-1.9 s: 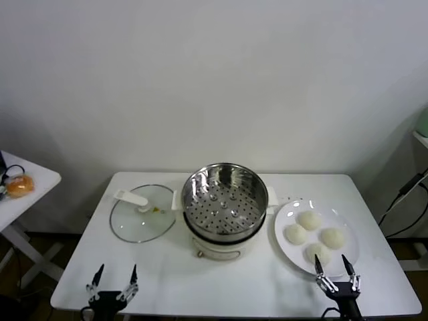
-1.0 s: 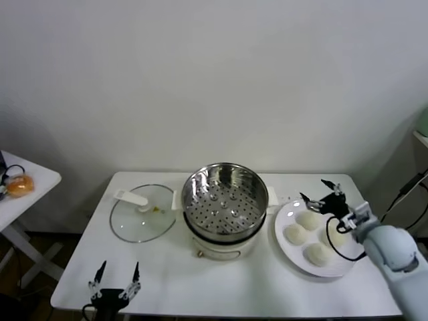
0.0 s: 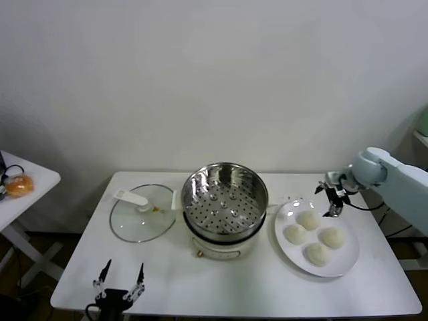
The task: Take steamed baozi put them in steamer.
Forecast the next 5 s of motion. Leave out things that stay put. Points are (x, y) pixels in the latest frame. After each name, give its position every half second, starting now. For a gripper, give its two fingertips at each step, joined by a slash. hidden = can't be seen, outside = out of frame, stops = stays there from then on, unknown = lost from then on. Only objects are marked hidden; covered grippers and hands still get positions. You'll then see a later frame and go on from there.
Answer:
white baozi: (310, 220) (310, 220) (310, 220) (308, 219) (307, 207) (286, 172) (246, 164) (229, 172) (223, 183) stops
robot's left gripper: (109, 261)/(140, 264) (108, 264)/(139, 267) (109, 266)/(140, 270) stops
robot's right gripper: (316, 196)/(323, 219) (312, 206)/(320, 227) (308, 208)/(315, 229) (307, 210)/(311, 227) (304, 196)/(311, 213) (278, 157)/(290, 174) (230, 156)/(248, 169) (216, 168)/(235, 174) (213, 180)/(232, 185) (208, 180)/(231, 186) (235, 160)/(257, 172)

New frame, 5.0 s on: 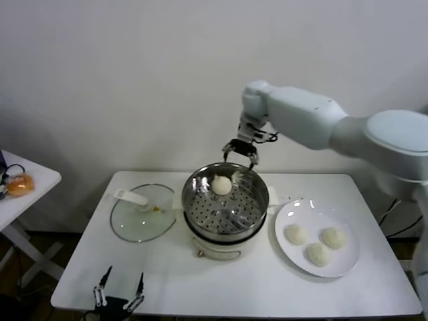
white baozi: (296, 234) (296, 234) (296, 234) (296, 234) (296, 234) (294, 233) (300, 225) (288, 193) (249, 188) (211, 191) (202, 200)
robot's right gripper: (235, 160)/(257, 172) (293, 183)/(308, 204) (298, 213)/(306, 236) (295, 218)/(301, 241) (294, 223)/(300, 246) (294, 224)/(299, 242) (298, 216)/(305, 234) (287, 182)/(296, 202) (233, 176)/(242, 196) (206, 184)/(214, 203) (199, 194)/(206, 212)

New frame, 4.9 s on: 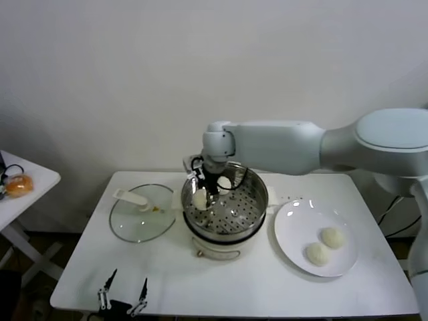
white baozi: (318, 254) (318, 254) (318, 254) (318, 254) (318, 254) (318, 254) (318, 254) (316, 251) (294, 221) (260, 201) (233, 215)
robot's left gripper: (115, 271)/(144, 278) (115, 271)/(144, 278) (113, 271)/(143, 279) (114, 272)/(144, 280) (114, 274)/(143, 283) (115, 277)/(144, 285) stops
robot's right gripper: (200, 192)/(207, 211) (200, 196)/(208, 214) (207, 185)/(217, 207) (272, 184)/(285, 207) (309, 222)/(322, 247) (317, 238)/(329, 263) (314, 239)/(324, 264) (315, 243)/(322, 261) (298, 209)/(310, 226) (248, 192)/(267, 204) (220, 216)/(241, 220)

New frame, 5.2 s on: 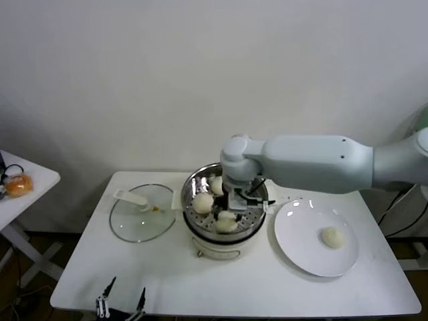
white baozi: (333, 237) (333, 237) (333, 237) (333, 237) (333, 237) (332, 237) (331, 236) (312, 203) (276, 181) (252, 189) (247, 199)
robot's right gripper: (216, 222)/(236, 225) (212, 218)/(238, 222) (254, 183)/(279, 198) (307, 192)/(322, 215) (327, 215)/(339, 237) (328, 224)/(338, 247) (327, 228)/(333, 245) (310, 197)/(318, 213) (270, 170)/(279, 188) (246, 183)/(254, 200) (245, 193)/(252, 211)

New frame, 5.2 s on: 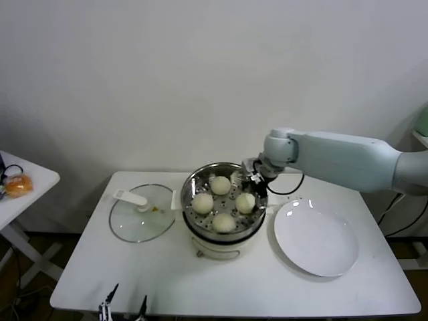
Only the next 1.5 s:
robot's left gripper: (117, 285)/(144, 296) (116, 282)/(144, 293) (118, 277)/(146, 286) (117, 274)/(146, 283)
robot's right gripper: (243, 192)/(252, 214) (248, 171)/(255, 195) (250, 148)/(242, 173) (273, 142)/(252, 160)

